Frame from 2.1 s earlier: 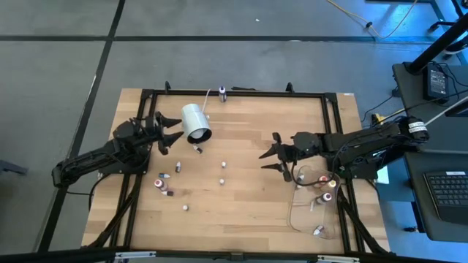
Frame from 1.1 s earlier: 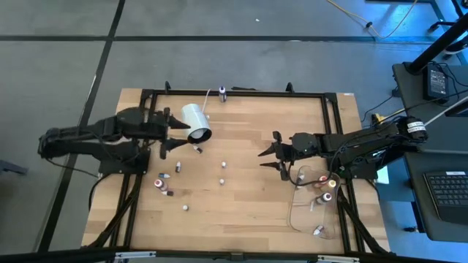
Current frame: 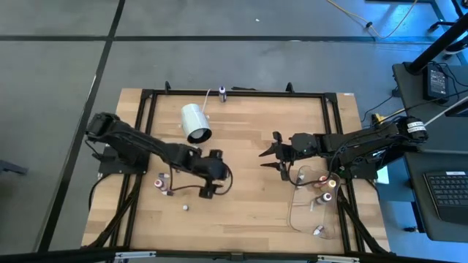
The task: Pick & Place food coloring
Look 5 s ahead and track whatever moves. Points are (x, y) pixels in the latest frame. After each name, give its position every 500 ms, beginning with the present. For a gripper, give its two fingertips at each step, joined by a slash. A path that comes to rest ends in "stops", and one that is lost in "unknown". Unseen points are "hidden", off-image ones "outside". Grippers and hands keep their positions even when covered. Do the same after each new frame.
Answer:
food coloring bottle with blue label: (222, 182) hidden hidden hidden hidden hidden hidden (253, 166) (254, 165) (255, 164) hidden
robot's left gripper: (226, 173)/(223, 186) (225, 178)/(224, 191) (225, 178)/(223, 191) (225, 180)/(224, 188) (225, 182)/(224, 186) (236, 180)/(235, 183) (250, 165)/(250, 169) (255, 164)/(255, 167) (256, 163)/(256, 167) (254, 162)/(254, 168) (241, 163)/(241, 171)
robot's right gripper: (260, 165)/(259, 156) (260, 165)/(259, 156) (260, 165)/(259, 156) (260, 165)/(259, 156) (260, 165)/(259, 156) (261, 168)/(259, 160) (253, 167)/(251, 157) (253, 170)/(251, 159) (252, 167)/(251, 162) (255, 167)/(255, 163) (279, 172)/(279, 168)

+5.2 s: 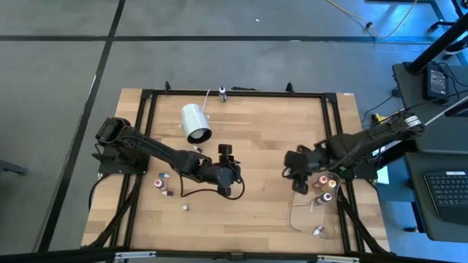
food coloring bottle with blue label: hidden (302, 189) hidden hidden hidden (296, 212) stops
white-capped food coloring bottle: hidden hidden hidden hidden hidden (224, 164) (224, 164) hidden hidden hidden (265, 171)
robot's left gripper: (240, 163)/(240, 171) (240, 163)/(240, 171) (240, 163)/(240, 171) (241, 163)/(240, 171) (235, 159)/(234, 170) (224, 155)/(224, 165) (226, 160)/(226, 168) (225, 161)/(225, 166) (226, 162)/(225, 165) (250, 167)/(250, 170) (265, 170)/(264, 173)
robot's right gripper: (288, 178)/(289, 175) (303, 197)/(305, 194) (300, 202)/(301, 199) (299, 204)/(300, 201) (298, 206)/(301, 200) (298, 206)/(301, 200) (298, 206)/(301, 200) (298, 206)/(301, 200) (298, 207)/(300, 201) (282, 196)/(283, 187) (274, 173)/(276, 164)

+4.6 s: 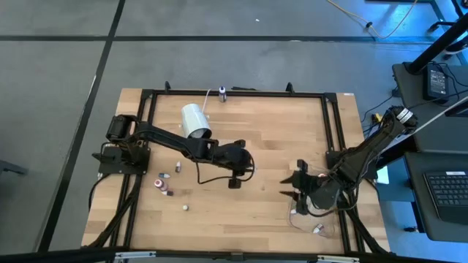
white-capped food coloring bottle: hidden (265, 171) (268, 171) (269, 170) (269, 170) (273, 175) hidden (300, 195) stops
robot's left gripper: (254, 167)/(254, 171) (266, 170)/(265, 173) (268, 169)/(267, 172) (269, 168)/(269, 171) (269, 167)/(268, 172) (261, 163)/(261, 172) (245, 166)/(243, 175) (237, 166)/(236, 175) (216, 155)/(217, 162) (198, 154)/(200, 161) (191, 158)/(194, 166)
robot's right gripper: (280, 192)/(280, 183) (273, 174)/(275, 165) (270, 175)/(272, 166) (269, 174)/(270, 168) (269, 174)/(270, 170) (274, 178)/(274, 174) (295, 198)/(295, 195) (303, 201)/(305, 198) (301, 202)/(302, 200) stops

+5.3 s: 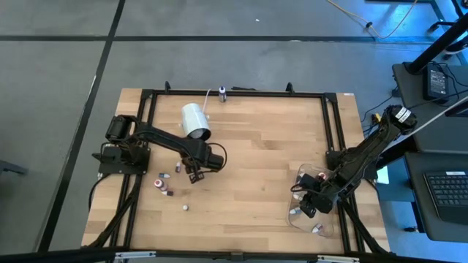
white desk lamp: (195, 123) (194, 121) (194, 119) (195, 114) stops
robot's left gripper: (186, 157)/(189, 165) (184, 153)/(186, 160) (194, 144)/(196, 151) (198, 143)/(198, 151) (199, 148)/(197, 155) (199, 151)/(198, 155) (208, 153)/(207, 157) (240, 162)/(240, 166) (255, 170)/(254, 174) stops
robot's right gripper: (300, 203)/(301, 200) (299, 204)/(302, 199) (299, 204)/(302, 199) (299, 204)/(302, 199) (299, 204)/(302, 199) (299, 204)/(302, 199) (299, 207)/(301, 202) (284, 195)/(284, 187) (273, 179)/(276, 166) (260, 181)/(261, 168) (255, 178)/(256, 169)

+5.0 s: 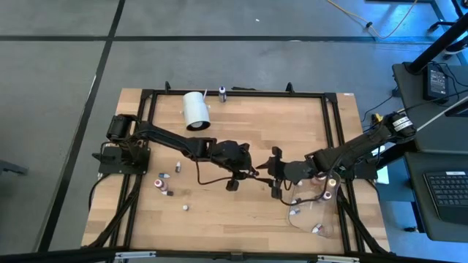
dark food coloring bottle: (254, 173) (254, 173) (261, 176) (277, 185) hidden hidden hidden hidden hidden hidden hidden
robot's left gripper: (257, 173)/(256, 177) (257, 173)/(256, 177) (256, 172)/(255, 178) (241, 168)/(240, 176) (235, 169)/(234, 176) (234, 169)/(233, 177) (220, 171)/(221, 181) (195, 172)/(198, 181) (197, 187)/(197, 196) (189, 200)/(188, 209) (188, 203)/(186, 213)
robot's right gripper: (255, 179)/(256, 168) (255, 176)/(255, 172) (256, 176)/(256, 172) (282, 192)/(282, 188) (297, 199)/(298, 195) (293, 199)/(295, 196) (293, 199)/(294, 195) (293, 199)/(294, 195) (292, 200)/(295, 193) stops

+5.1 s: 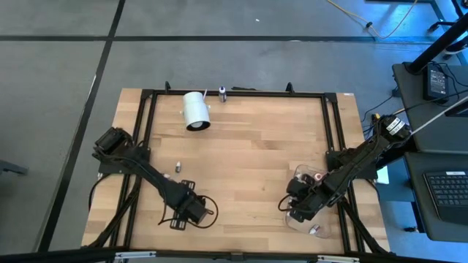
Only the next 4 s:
white-capped food coloring bottle: hidden hidden hidden (245, 193) (250, 194) (256, 194) (259, 192) (261, 191) hidden
robot's left gripper: (187, 204)/(185, 213) (188, 205)/(187, 209) (194, 201)/(194, 204) (237, 189)/(237, 192) (252, 193)/(252, 197) (256, 191)/(256, 195) (255, 190)/(255, 195) (247, 183)/(247, 192) (235, 181)/(234, 191)
robot's right gripper: (289, 204)/(291, 196) (291, 208)/(294, 201) (289, 208)/(293, 202) (263, 202)/(262, 191) (259, 205)/(257, 189) (256, 199)/(255, 189) (255, 196)/(255, 191) (268, 194)/(268, 189) (298, 204)/(299, 200)

